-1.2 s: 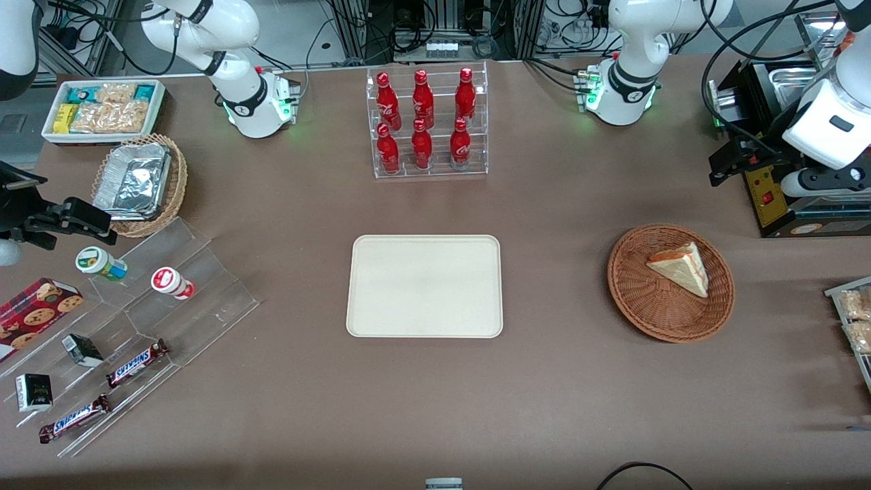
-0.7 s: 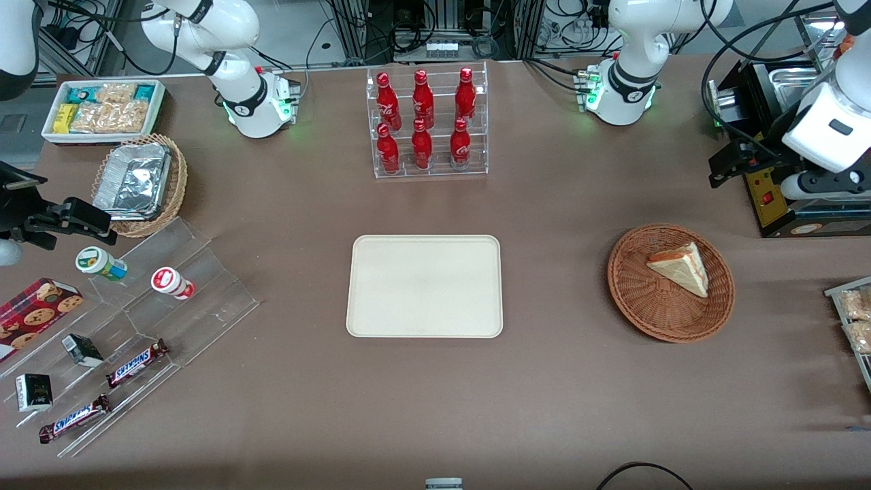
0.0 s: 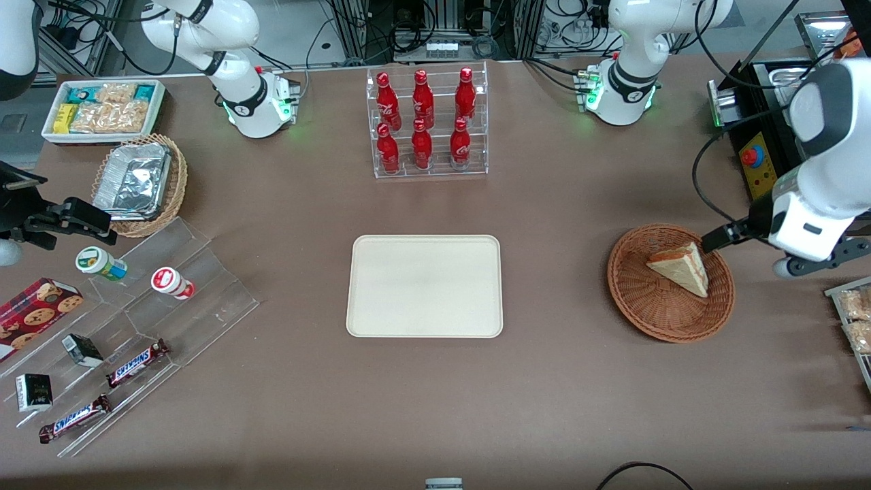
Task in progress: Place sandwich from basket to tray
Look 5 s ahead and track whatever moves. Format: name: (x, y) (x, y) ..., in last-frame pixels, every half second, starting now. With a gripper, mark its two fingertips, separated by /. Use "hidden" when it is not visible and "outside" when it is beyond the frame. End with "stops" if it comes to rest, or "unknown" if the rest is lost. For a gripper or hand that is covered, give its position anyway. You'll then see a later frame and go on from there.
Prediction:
triangular sandwich: (682, 267) (682, 267) (682, 267) (682, 267) (682, 267) (662, 268) (642, 269) (593, 267) (513, 264) (471, 266) (471, 271)
gripper: (707, 248)/(750, 234) (696, 268)/(727, 245) (696, 276)/(719, 250) (688, 282)/(707, 254) (681, 280)/(696, 258) (679, 275)/(689, 261) (670, 272)/(677, 264) (578, 259)/(587, 255) (502, 253)/(510, 251) (465, 260)/(474, 260) (468, 270)/(478, 271)

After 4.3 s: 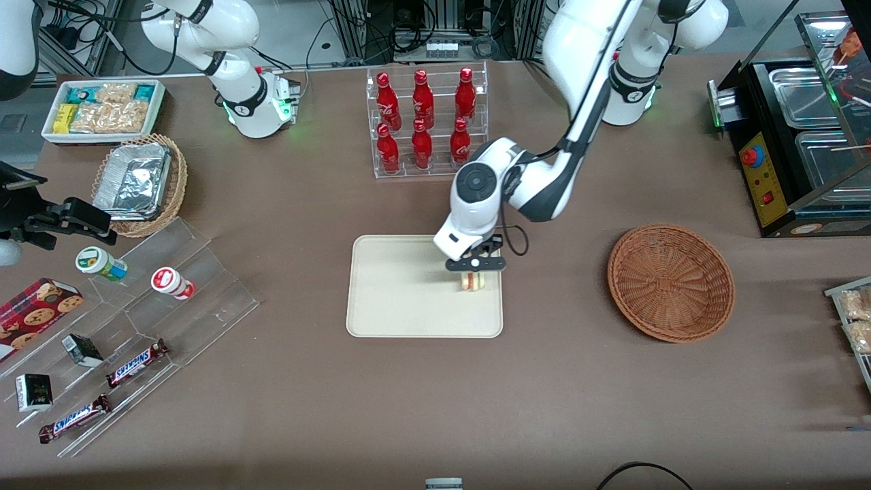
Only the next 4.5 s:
gripper: (469, 256)/(477, 256) (466, 266)/(475, 267) (468, 270)/(480, 271) (461, 269)/(488, 271) (478, 258)/(516, 258) (566, 250)/(610, 244) (691, 227)/(738, 222) (746, 205)/(797, 197) (726, 193)/(779, 192) (734, 162)/(790, 160)

